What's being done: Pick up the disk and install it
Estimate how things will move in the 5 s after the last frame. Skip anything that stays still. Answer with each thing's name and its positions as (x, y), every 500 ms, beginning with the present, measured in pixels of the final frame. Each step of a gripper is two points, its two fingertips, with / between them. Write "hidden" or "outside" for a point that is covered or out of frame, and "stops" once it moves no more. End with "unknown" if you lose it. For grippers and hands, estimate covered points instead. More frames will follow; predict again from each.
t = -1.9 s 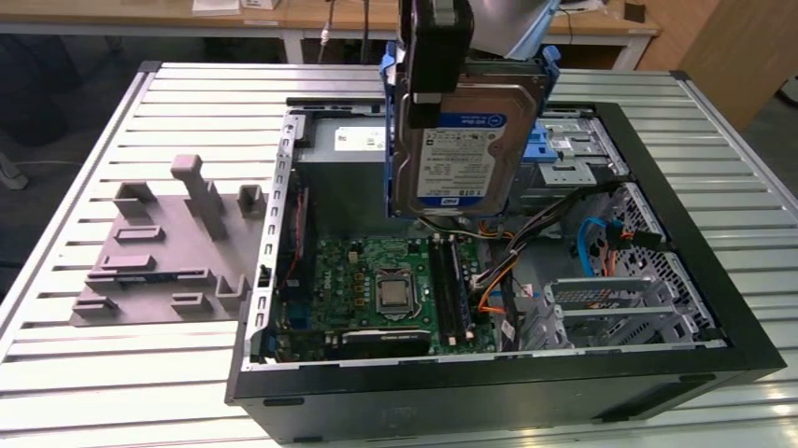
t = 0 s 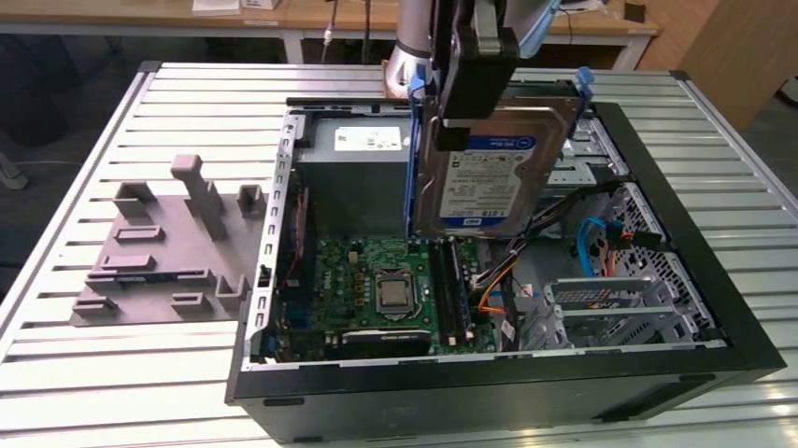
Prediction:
hard disk in blue caddy: (486, 161) (493, 171) (503, 181) (513, 185) (523, 187) (532, 189) (539, 194) (546, 198) (553, 202) (561, 207) (567, 208)
gripper: (441, 124)/(445, 148) (445, 137)/(449, 162) (453, 146)/(458, 173) (466, 150)/(472, 177) (478, 151)/(485, 178) (487, 154)/(494, 181) (491, 159)/(498, 187) (497, 164)/(505, 192) (505, 165)/(514, 194) (514, 175)/(523, 205) (522, 176)/(531, 206)

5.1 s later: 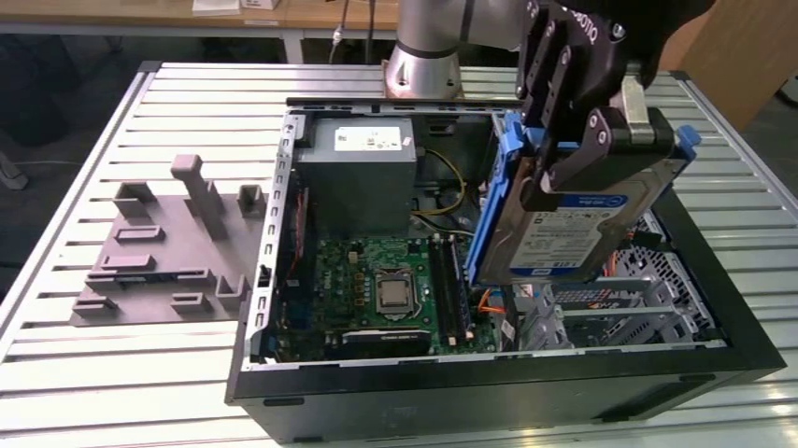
hard disk in blue caddy: (569, 208) (579, 209) (588, 211) (597, 212) (605, 214) (615, 215) (626, 216) (638, 217) (649, 218) (654, 220) (658, 221)
gripper: (523, 176)/(532, 206) (534, 177)/(544, 206) (542, 178)/(552, 207) (553, 179)/(564, 208) (563, 181)/(575, 210) (568, 183)/(581, 212) (580, 185)/(593, 215) (593, 186)/(607, 216) (603, 187)/(618, 217) (604, 189)/(618, 219) (610, 191)/(625, 221)

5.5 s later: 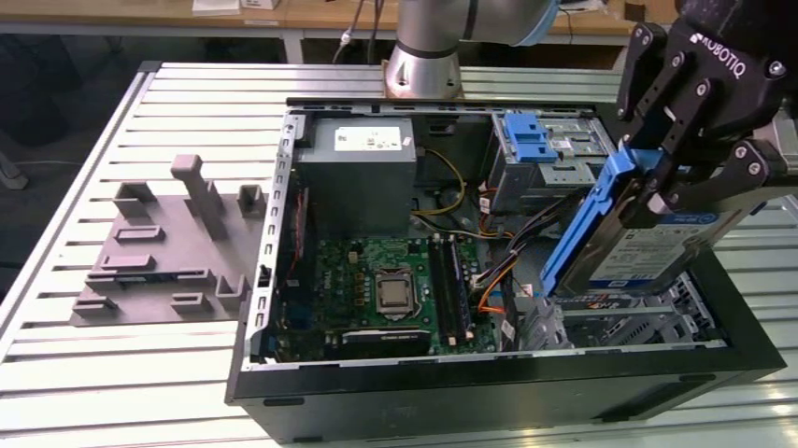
hard disk in blue caddy: (662, 223) (667, 224) (672, 226) (675, 228) (675, 230) (675, 233) (671, 236) (669, 238) (668, 240) stops
gripper: (616, 193)/(631, 222) (623, 194)/(639, 223) (631, 196)/(647, 225) (634, 198)/(649, 227) (634, 200)/(649, 230) (633, 205)/(649, 234) (632, 208)/(647, 237) (629, 211)/(645, 240) (628, 213)/(643, 242) stops

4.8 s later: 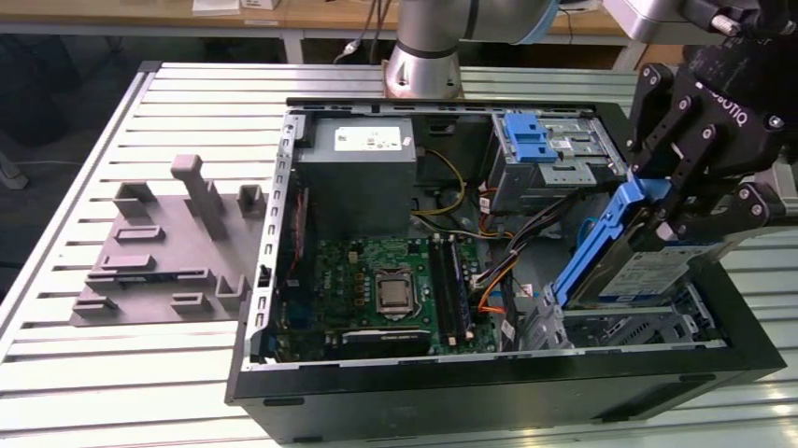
hard disk in blue caddy: (666, 244) (664, 247) (662, 249) (659, 252) (657, 255) (654, 258) (652, 261) (649, 264) (647, 267) stops
gripper: (625, 217)/(640, 246) (623, 219)/(638, 248) (620, 222)/(635, 251) (618, 225)/(633, 254) (616, 228)/(630, 257) (614, 231)/(628, 260) (612, 234)/(625, 263) (610, 237)/(623, 265) (608, 239)/(621, 267) stops

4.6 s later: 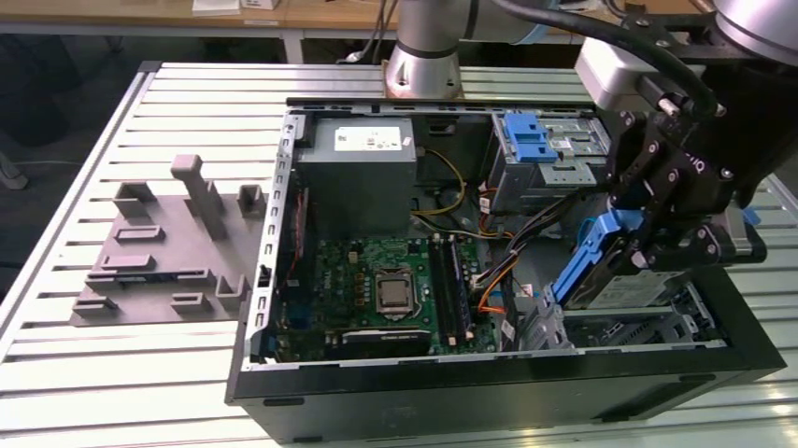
hard disk in blue caddy: (645, 269) (642, 271) (629, 285) (598, 315) (592, 321) stops
gripper: (606, 242)/(619, 270) (604, 244)/(617, 272) (602, 244)/(617, 276) (599, 241)/(618, 283) (599, 249)/(612, 280) (601, 262)/(605, 272) (601, 269)/(601, 270) (599, 271)/(600, 272) (598, 273)/(598, 274) stops

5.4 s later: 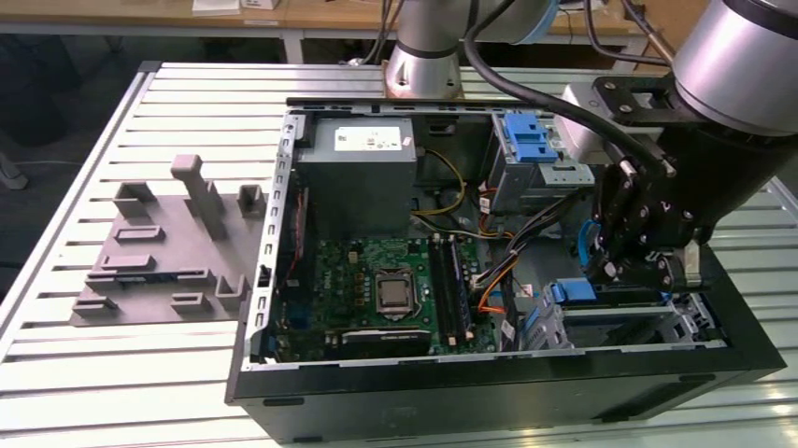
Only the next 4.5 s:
gripper: (595, 277)/(595, 278) (597, 277)/(597, 278) (602, 276)/(602, 277) (608, 275)/(608, 275) (613, 274)/(613, 274) (617, 273)/(617, 273) (621, 272)/(621, 272) (625, 271)/(625, 271) (629, 269)/(629, 270) (633, 269)/(634, 269)

